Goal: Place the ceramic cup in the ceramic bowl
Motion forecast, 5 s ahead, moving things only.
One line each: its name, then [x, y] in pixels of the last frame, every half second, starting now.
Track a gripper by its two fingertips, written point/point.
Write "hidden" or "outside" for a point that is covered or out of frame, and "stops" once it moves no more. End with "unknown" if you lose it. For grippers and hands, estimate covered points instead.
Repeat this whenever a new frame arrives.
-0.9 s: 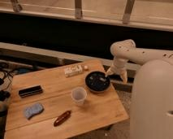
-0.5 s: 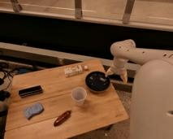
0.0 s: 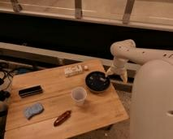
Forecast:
robot's right gripper: [107, 78]/[125, 83] [107, 78]/[125, 83] [107, 78]/[125, 83] [106, 79]/[124, 84] [104, 80]/[123, 85] [103, 82]/[121, 86] [101, 83]/[120, 87] [100, 85]/[118, 88] [98, 86]/[116, 89] [97, 86]/[115, 89] [84, 85]/[103, 86]

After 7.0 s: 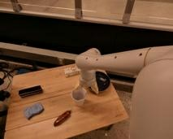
white cup: [79, 96] [79, 96] [80, 96] [80, 96] [80, 96] [81, 95] [82, 92] [83, 89] [84, 86] [85, 83] [87, 80]
robot's right gripper: [77, 93]/[96, 93] [77, 93]/[96, 94] [78, 95]/[97, 95] [80, 99]/[95, 99] [85, 97]/[90, 97] [86, 94]/[87, 94] [85, 89]/[86, 88] [84, 83]/[86, 83] [89, 83]/[90, 83] [91, 80]/[92, 80] [93, 81]/[94, 81]

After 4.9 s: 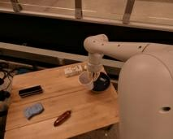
white cup: [86, 81] [88, 79] [90, 67] [91, 67] [92, 68] [93, 70] [90, 73] [89, 75] [92, 75] [96, 75] [98, 77]
robot's right gripper: [92, 81]/[93, 81] [94, 79]/[95, 79] [97, 68]/[98, 68] [102, 65]/[104, 65] [101, 71]/[102, 71] [99, 71]/[100, 72] [96, 74]/[97, 74] [95, 77]/[96, 77] [98, 77]/[99, 77] [102, 77]/[103, 77] [104, 79]/[104, 79]

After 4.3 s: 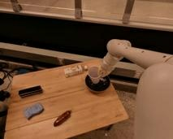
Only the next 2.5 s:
white cup: [95, 75] [98, 75] [98, 79] [97, 79] [98, 79] [101, 80]
robot's right gripper: [101, 76]/[101, 77] [103, 77]/[104, 78] [103, 81]/[104, 81] [100, 79]/[107, 82] [95, 77]/[111, 83] [94, 76]/[112, 82]

